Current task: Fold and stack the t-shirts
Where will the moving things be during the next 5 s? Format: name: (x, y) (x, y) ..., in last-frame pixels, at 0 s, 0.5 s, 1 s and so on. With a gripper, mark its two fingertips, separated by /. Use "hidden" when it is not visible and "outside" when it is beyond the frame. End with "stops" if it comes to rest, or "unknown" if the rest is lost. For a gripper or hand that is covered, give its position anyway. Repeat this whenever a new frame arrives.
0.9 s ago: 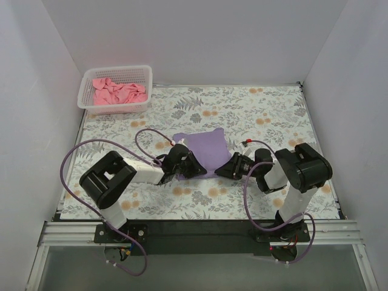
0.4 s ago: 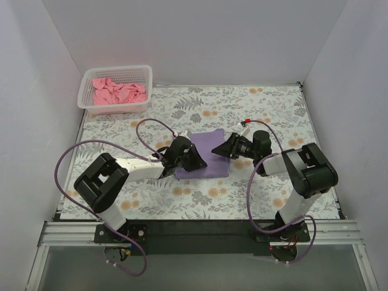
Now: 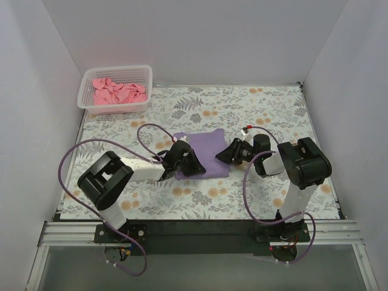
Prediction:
folded purple t-shirt: (201, 155) (201, 155) (201, 155) (201, 155) (189, 154) (158, 150) (122, 144) (102, 142) (102, 142) (100, 143) (96, 143)
robot's left gripper: (204, 171)/(206, 170) (159, 134)/(172, 127) (150, 162)/(166, 155) (166, 171)/(178, 167) (176, 164)/(178, 164) (126, 151)/(128, 151) (92, 144)/(94, 144) (83, 148)/(90, 144) (119, 135)/(133, 129) (122, 148)/(125, 148) (114, 154)/(119, 153)
robot's right gripper: (216, 155)/(219, 157) (228, 149)/(236, 150) (229, 163)/(240, 163) (230, 164)/(242, 165) (232, 167)/(243, 166) (234, 165)/(245, 164) (232, 164)/(244, 163) (232, 164)/(243, 162) (234, 164)/(245, 162) (234, 168)/(245, 167) (234, 168)/(245, 166)

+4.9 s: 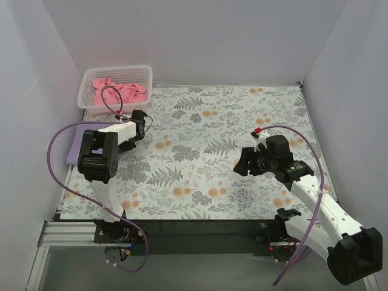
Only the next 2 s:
robot's left gripper: (116, 152)/(118, 152) (119, 152)/(128, 150) (107, 143)/(126, 133) (96, 160)/(114, 149) (101, 162)/(119, 151)
robot's right gripper: (234, 169)/(245, 167) (237, 168)/(249, 166) (263, 151)/(285, 151) (285, 155)/(310, 158) (286, 156)/(310, 161)

